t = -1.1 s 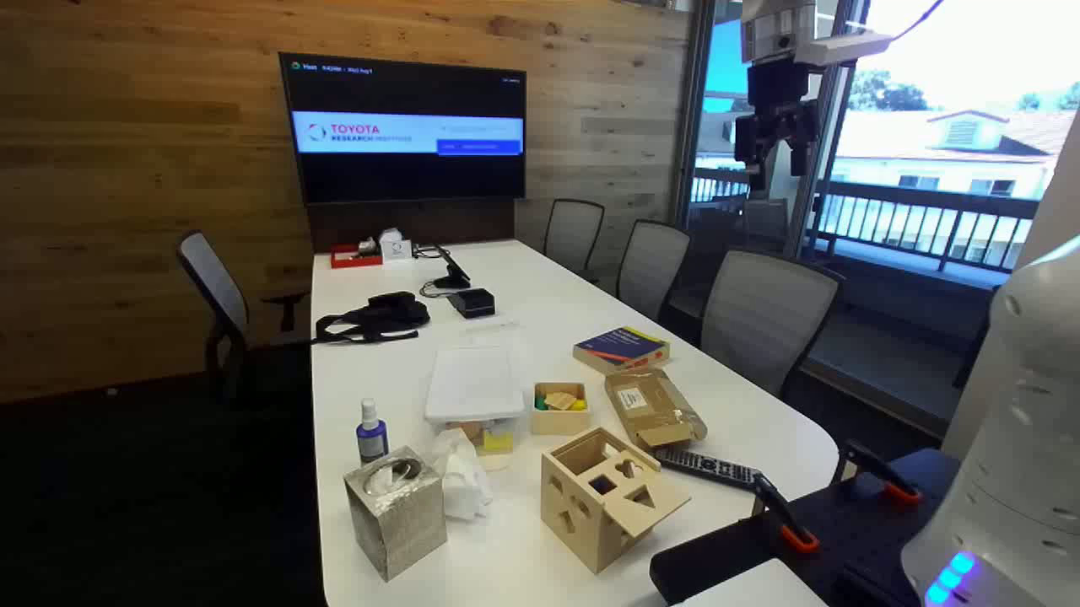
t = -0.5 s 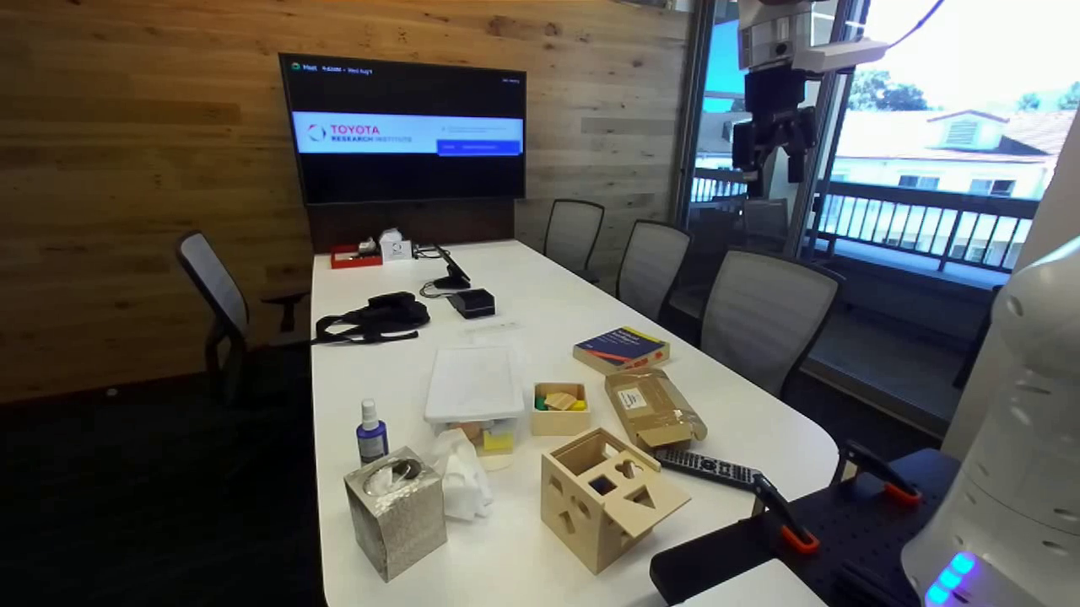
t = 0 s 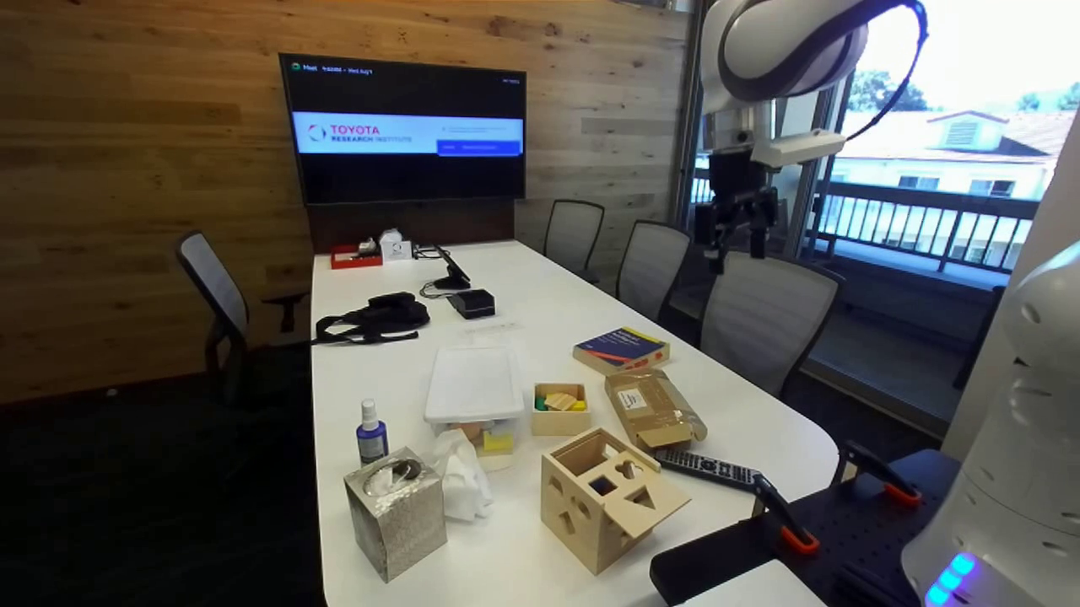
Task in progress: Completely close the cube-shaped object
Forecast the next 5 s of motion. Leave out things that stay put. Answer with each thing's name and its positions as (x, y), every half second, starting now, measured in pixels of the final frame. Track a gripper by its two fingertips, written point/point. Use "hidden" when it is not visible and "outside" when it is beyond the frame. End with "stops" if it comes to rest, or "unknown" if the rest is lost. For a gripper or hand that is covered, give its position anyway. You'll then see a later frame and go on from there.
wooden shape-sorter cube: (599, 499) (599, 499) (599, 499) (599, 499) (599, 499) (599, 499) (599, 499) (599, 499) (597, 497) (591, 488) (582, 481)
wooden sliding lid with shape holes: (633, 489) (633, 489) (633, 489) (633, 489) (633, 489) (633, 489) (633, 489) (633, 489) (630, 486) (620, 473) (603, 460)
gripper: (754, 257)/(717, 271) (720, 344)/(680, 359) (703, 395)/(662, 406) (704, 445)/(658, 450) (708, 473)/(658, 475) (703, 501)/(651, 502) (695, 532)/(640, 532) (691, 540)/(638, 542) (685, 535)/(638, 544) (672, 512)/(632, 529) (660, 498)/(624, 520)

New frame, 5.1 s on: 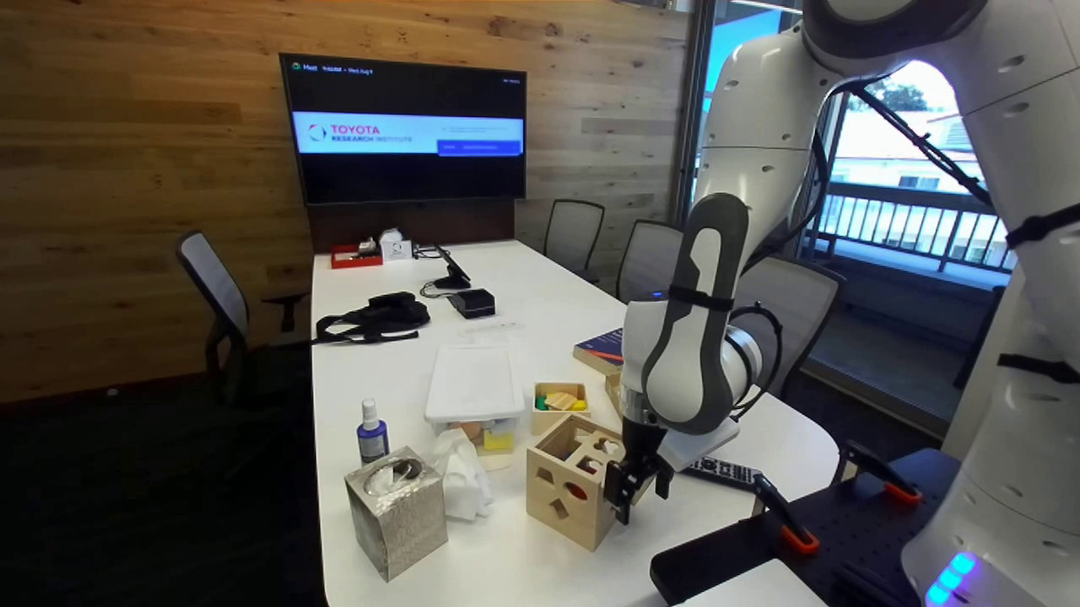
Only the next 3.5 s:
wooden sliding lid with shape holes: (601, 459) (588, 450) (579, 444) (575, 442) stops
gripper: (659, 495)/(623, 518) (639, 475)/(608, 501) (630, 468)/(602, 497) (627, 463)/(603, 493) (620, 455)/(601, 487) (618, 453)/(601, 484) (622, 433)/(607, 463) (623, 398)/(608, 428)

